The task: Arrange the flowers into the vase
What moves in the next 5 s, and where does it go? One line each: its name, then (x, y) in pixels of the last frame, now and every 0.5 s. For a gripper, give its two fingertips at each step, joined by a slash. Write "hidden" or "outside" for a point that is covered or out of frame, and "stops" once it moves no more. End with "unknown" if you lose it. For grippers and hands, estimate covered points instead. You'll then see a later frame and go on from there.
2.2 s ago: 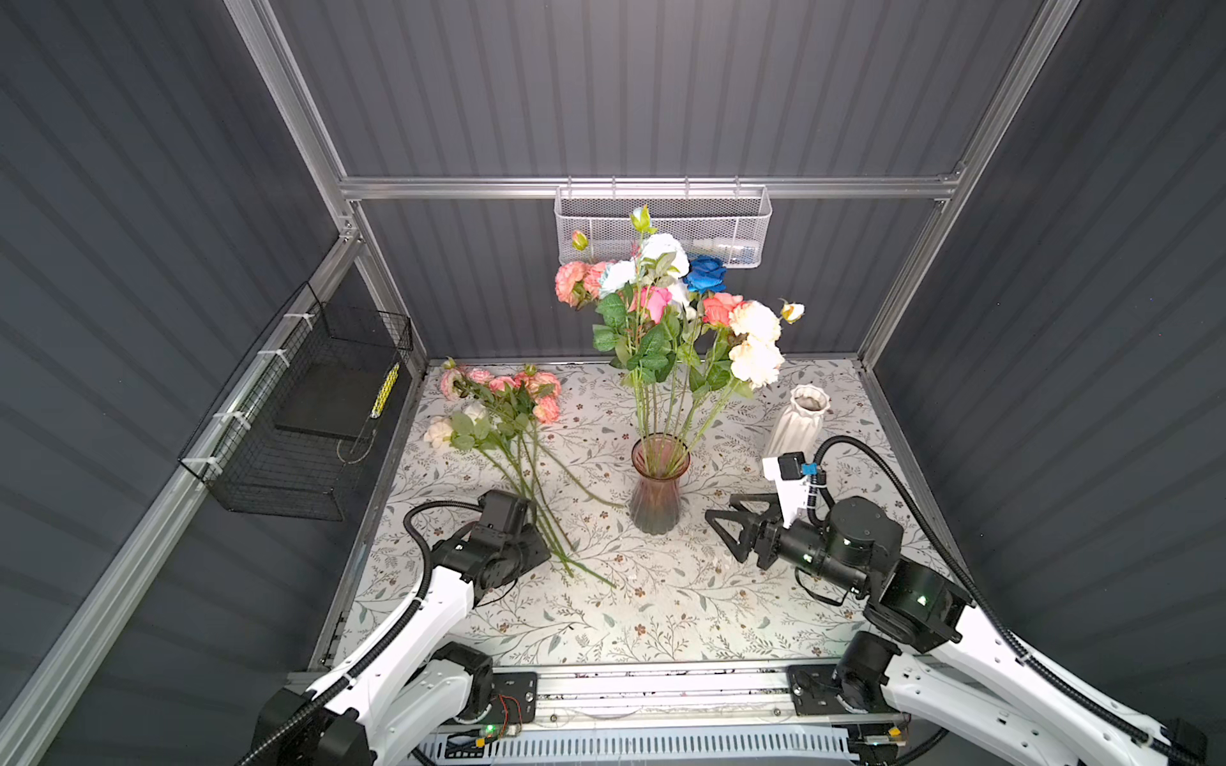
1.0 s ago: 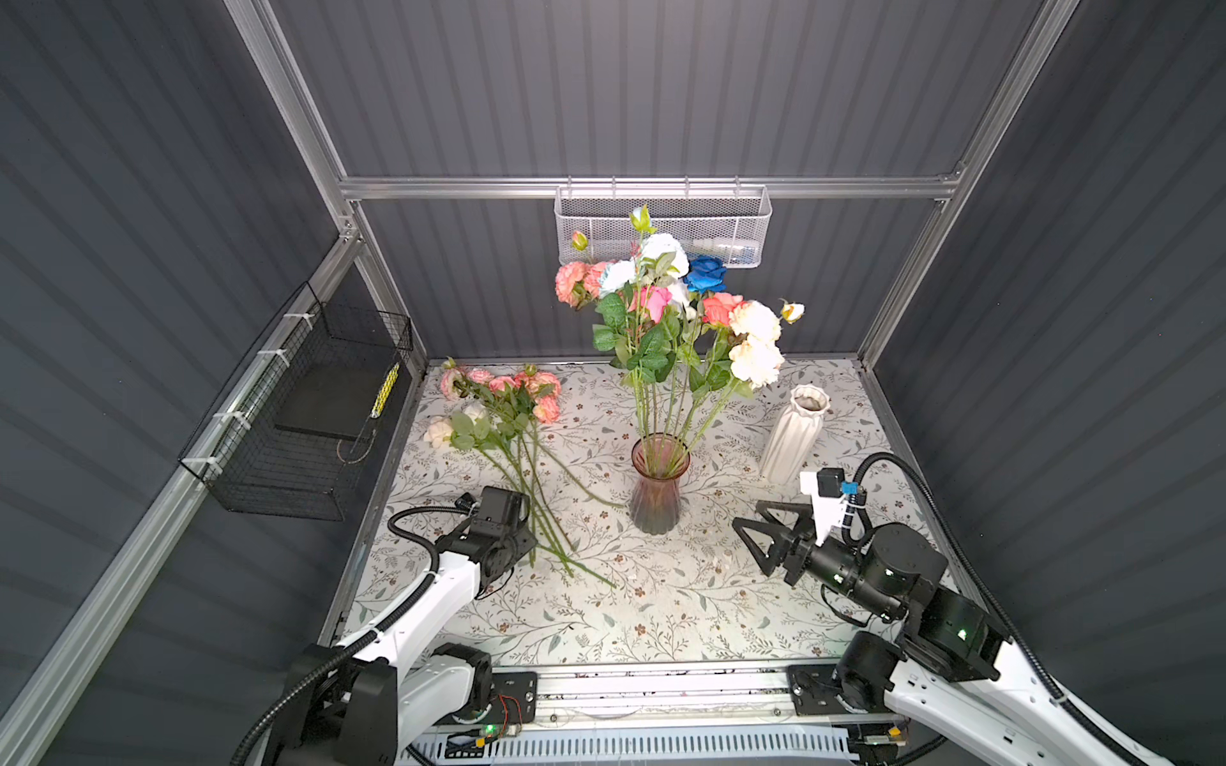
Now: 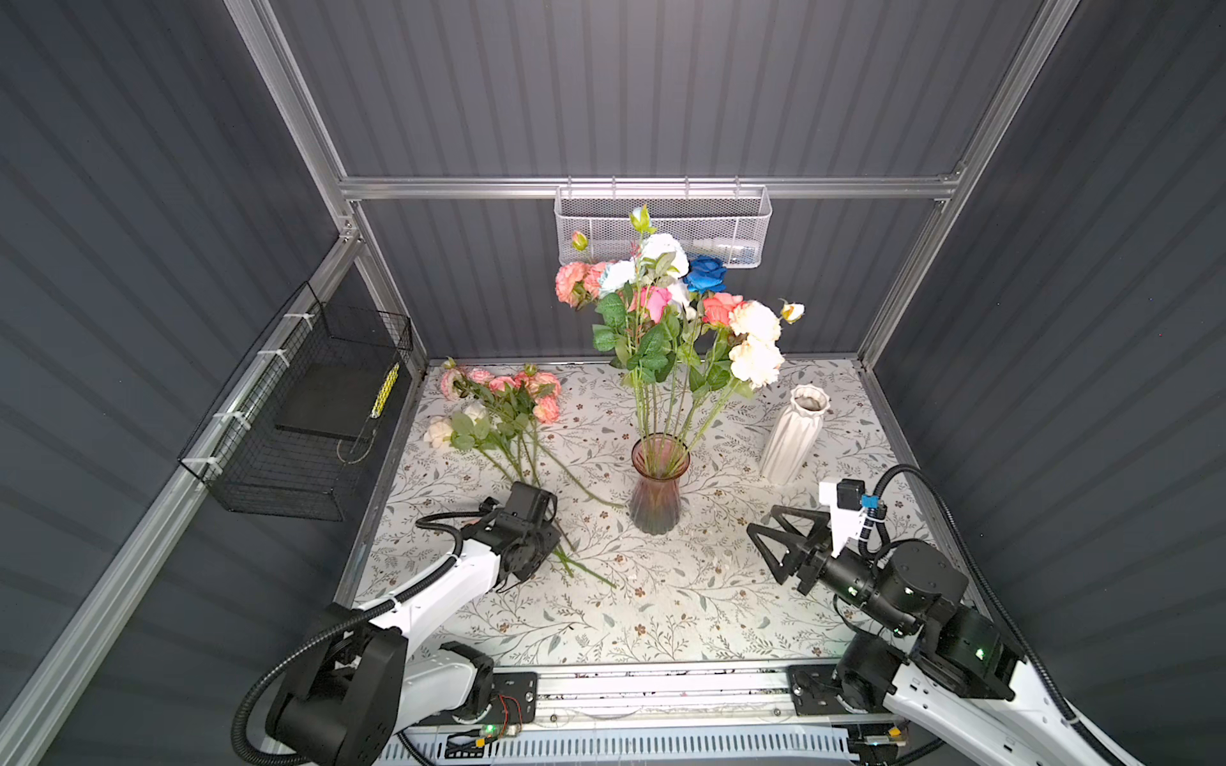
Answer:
pale pink tulip: (544, 542) (529, 505) (513, 465) (630, 365) (699, 372) (651, 442) (645, 452) stops
robot's left gripper: (543, 545)/(553, 533) (545, 543)/(546, 542) (535, 474)/(535, 474) (644, 393)/(646, 393) (691, 387)/(692, 388) (645, 424)/(677, 434) (601, 422)/(636, 432) (560, 470)/(597, 471) (589, 475)/(607, 471) (601, 451)/(615, 444) (617, 446)/(626, 441)
robot's right gripper: (748, 527)/(771, 509) (749, 529)/(772, 511) (751, 529)/(775, 511) (747, 520)/(771, 503) (750, 517)/(774, 499) (748, 516)/(772, 498) (734, 521)/(759, 506) (710, 529)/(736, 517) (691, 513)/(715, 506) (678, 469)/(698, 472) (670, 462)/(690, 467)

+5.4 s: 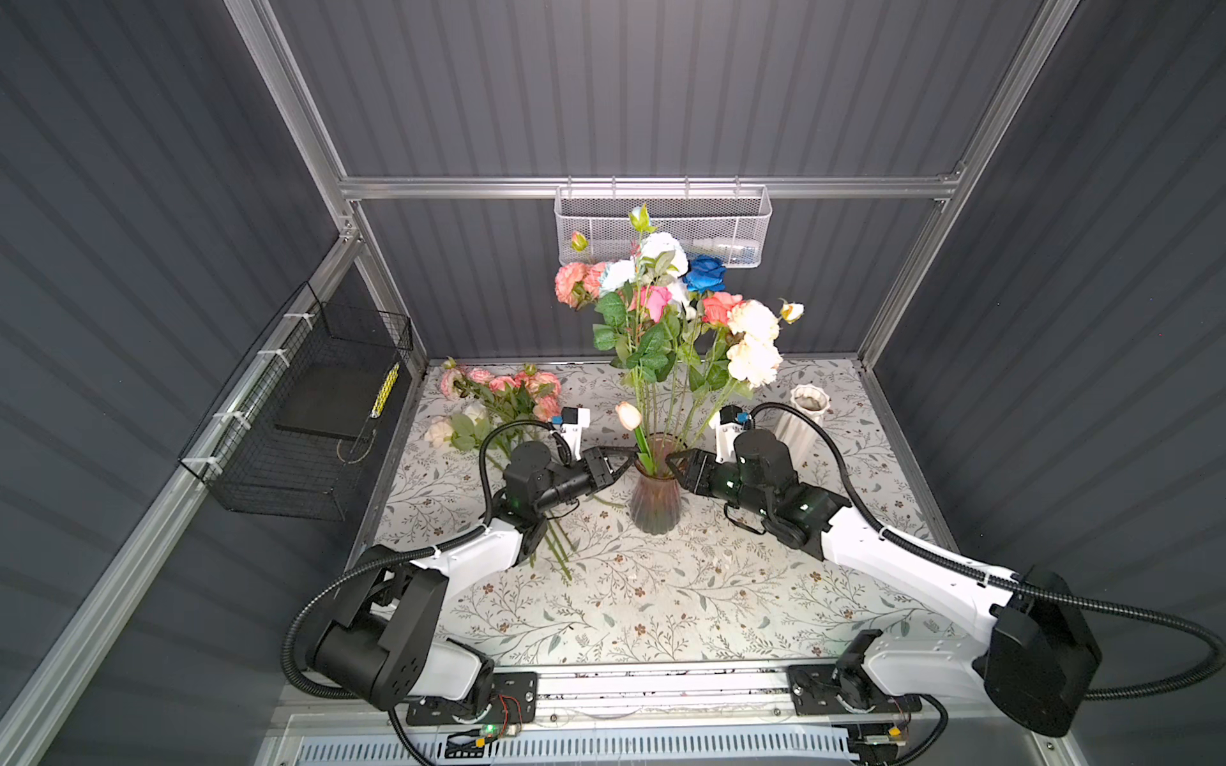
pale pink tulip: (644, 456) (645, 447) (649, 421) (645, 402) stops
tinted glass vase: (657, 483) (658, 473) (660, 448) (657, 433) stops
multicoloured bouquet: (674, 331) (670, 323) (675, 303) (664, 289) stops
white ribbed vase: (793, 433) (793, 433) (793, 433) (793, 433) (793, 433) (793, 433) (793, 433) (793, 433) (793, 433) (789, 433) (732, 381)
robot's left gripper: (634, 450)/(637, 448) (636, 442)/(638, 440) (639, 412)/(641, 410) (634, 387)/(635, 386) (616, 394)/(625, 385) (570, 415)/(592, 399) (530, 446)/(559, 433) (517, 472)/(550, 458) stops
robot's right gripper: (667, 459)/(681, 462) (675, 444)/(683, 447) (676, 418)/(685, 420) (670, 398)/(679, 401) (662, 405)/(685, 412) (701, 436)/(723, 441) (767, 459)/(795, 467) (808, 403)/(847, 424) (784, 413)/(832, 427) (790, 403)/(821, 409) (784, 408)/(807, 409)

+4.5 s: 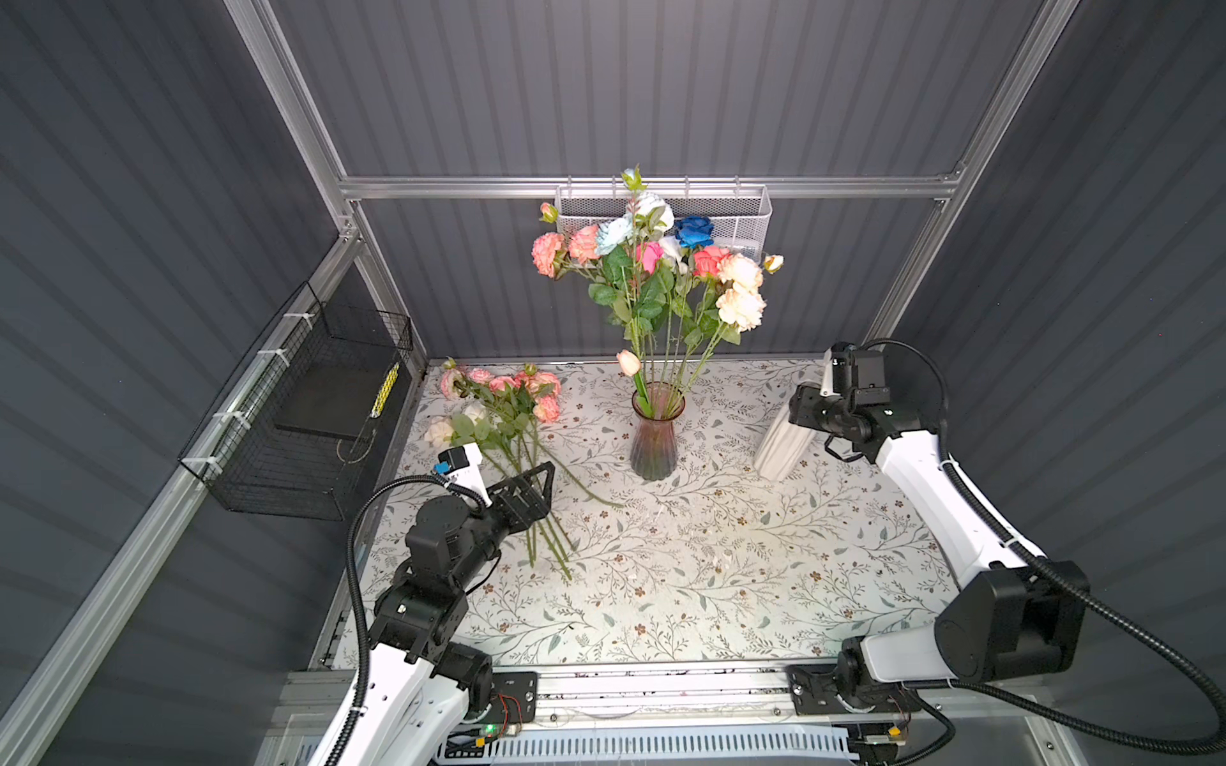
white ribbed vase: (789, 433) (732, 381) (707, 358) (697, 349) (697, 349) (697, 349) (697, 349) (697, 349) (697, 349) (683, 354) (674, 360)
robot's left gripper: (515, 478)/(550, 465) (516, 480)/(552, 466) (518, 478)/(556, 466) (518, 478)/(556, 466) (519, 472)/(557, 461) (529, 469)/(567, 458) (529, 462)/(567, 452) (540, 462)/(578, 452) (547, 454)/(584, 445) stops
robot's right gripper: (790, 403)/(821, 409) (784, 408)/(807, 409) (775, 413)/(821, 423) (759, 411)/(802, 423) (750, 396)/(786, 411) (750, 364)/(773, 379) (750, 335)/(766, 349) (743, 328)/(755, 344) (729, 330)/(740, 345) (722, 343)/(726, 350) (707, 362)/(709, 364)

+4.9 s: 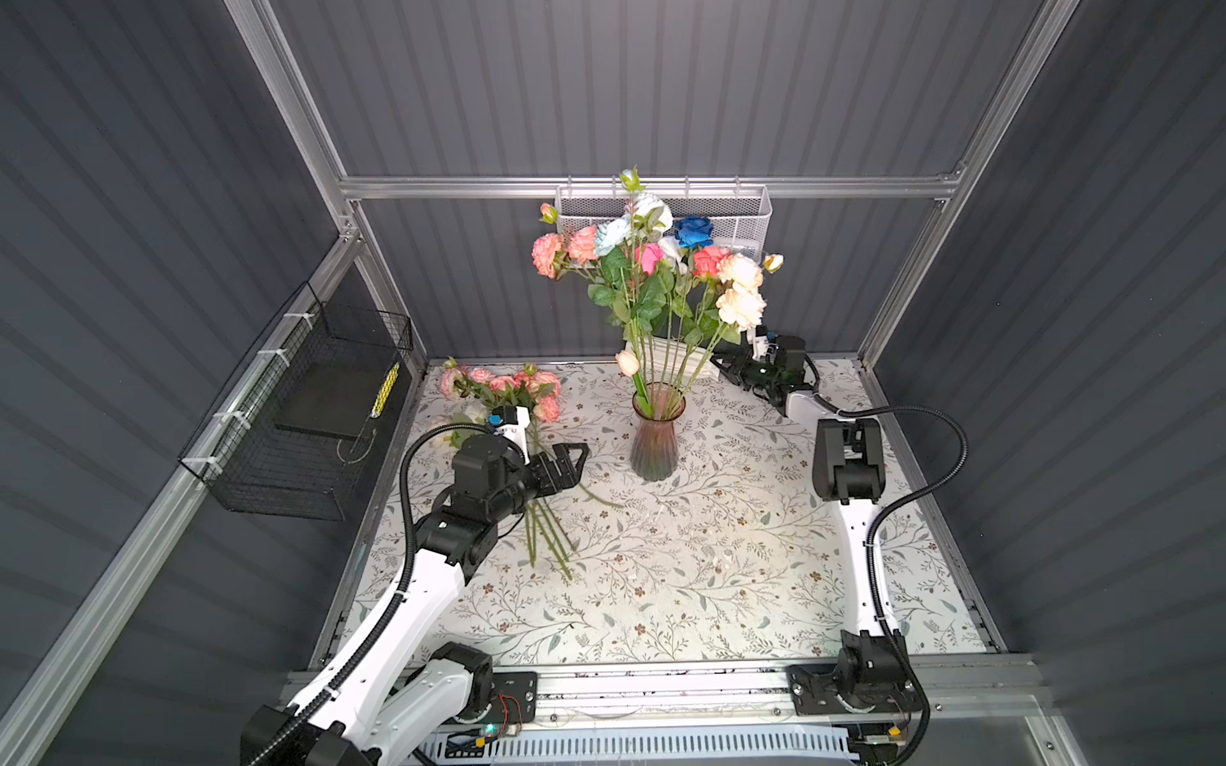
white ribbed vase: (672, 358) (705, 378) (743, 417) (742, 471) (690, 514) (666, 523) stops
robot's left gripper: (547, 454)/(585, 445) (546, 455)/(583, 446) (544, 452)/(581, 446) (540, 457)/(577, 451) (533, 466)/(569, 462) (527, 472)/(565, 469) (523, 471)/(562, 468) (518, 468)/(558, 462) (538, 471)/(569, 458) (542, 453)/(560, 443) (545, 454)/(557, 446)
robot's right gripper: (707, 357)/(709, 360) (730, 387)/(731, 389) (773, 415)/(777, 417) (793, 479)/(798, 480) (707, 507)/(713, 504) (665, 501)/(670, 496) (634, 521)/(673, 479) (671, 494)/(718, 455) (732, 499)/(777, 479) (734, 520)/(776, 511) (753, 524)/(796, 517)

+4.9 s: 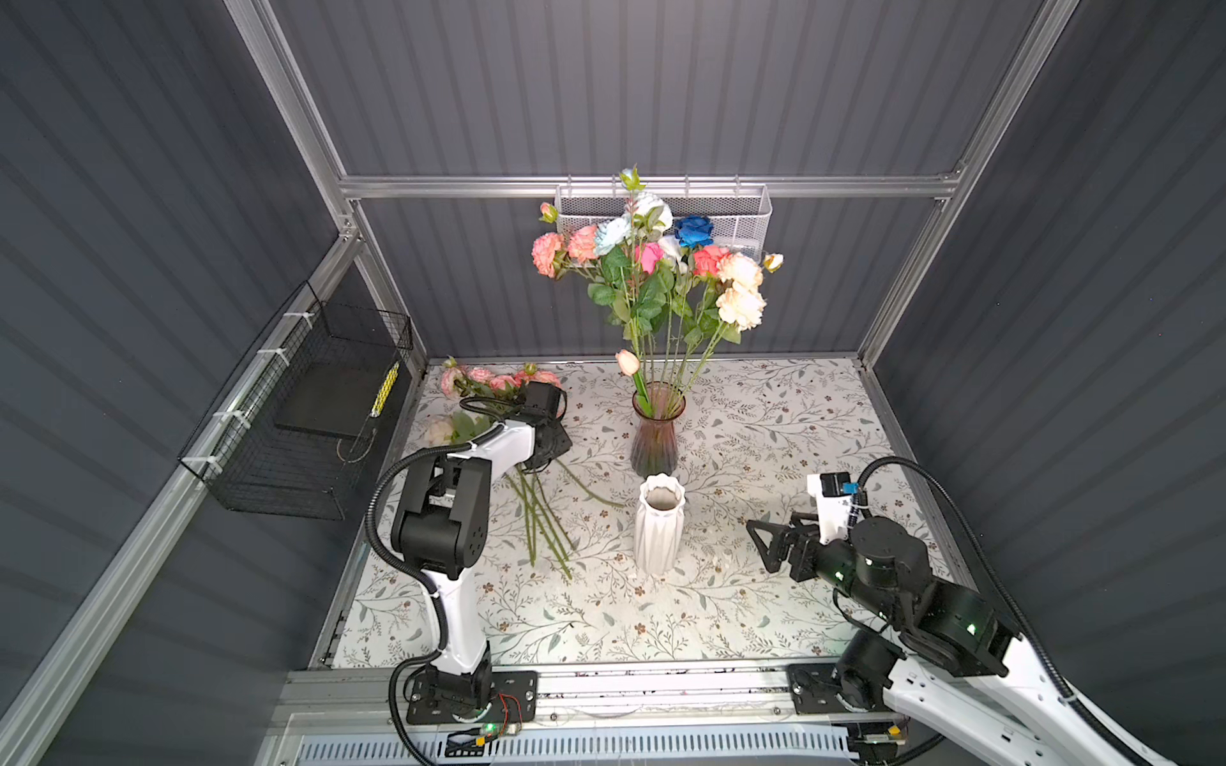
light pink peony stem: (511, 419) (522, 408) (486, 359) (470, 280) (548, 226) (618, 223) (742, 228) (853, 228) (740, 274) (646, 343) (620, 369)
robot's left gripper: (545, 451)/(558, 443) (549, 453)/(552, 451) (525, 406)/(526, 405) (516, 388)/(517, 387) (571, 412)/(571, 412) (603, 453)/(604, 454) (583, 419)/(605, 463) (512, 427)/(555, 453) (508, 442)/(552, 460) (510, 457)/(555, 464) (511, 469)/(551, 459)
robot's right gripper: (749, 524)/(791, 517) (769, 523)/(813, 517) (780, 518)/(827, 515) (778, 519)/(818, 507) (684, 476)/(696, 437) (598, 420)/(605, 384) (625, 416)/(625, 413) (743, 375)/(744, 371) (673, 401)/(675, 398) (652, 466)/(678, 437) (705, 496)/(732, 459)

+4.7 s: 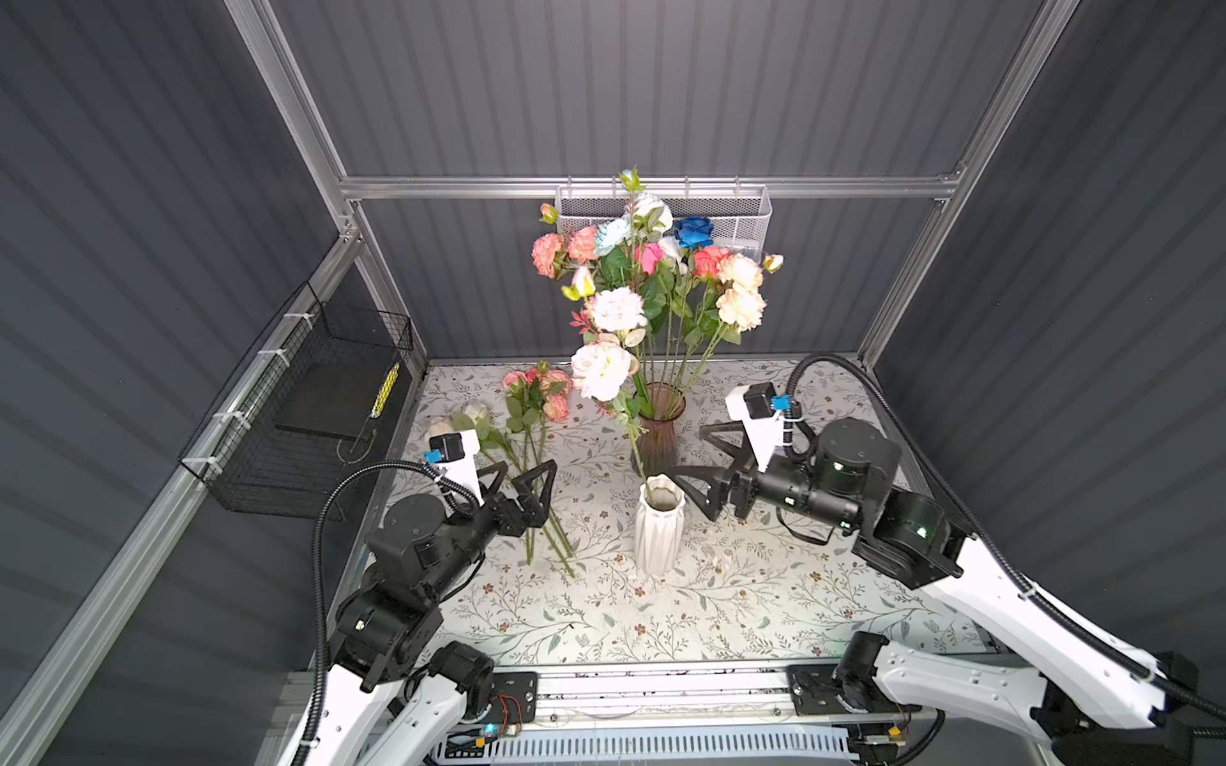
single pink rose: (529, 446) (529, 446) (529, 446) (528, 442) (527, 434) (484, 350) (497, 266) (565, 277) (605, 306) (798, 328) (793, 320)
robot's left gripper: (508, 463)/(553, 463) (529, 477)/(557, 468) (543, 470)/(554, 465) (541, 475)/(549, 472) (548, 483)/(549, 483) (524, 415)/(525, 414) (517, 432)/(517, 433) (570, 487)/(570, 488) (573, 497)/(573, 498) (531, 449)/(563, 485) (489, 466)/(533, 472)
robot's right gripper: (668, 471)/(699, 433) (722, 505)/(748, 469) (738, 515)/(765, 483) (755, 516)/(784, 485) (760, 516)/(790, 486) (754, 512)/(784, 483) (731, 512)/(740, 474) (610, 506)/(615, 444) (561, 454)/(562, 447) (703, 457)/(704, 453) (704, 398)/(706, 396)

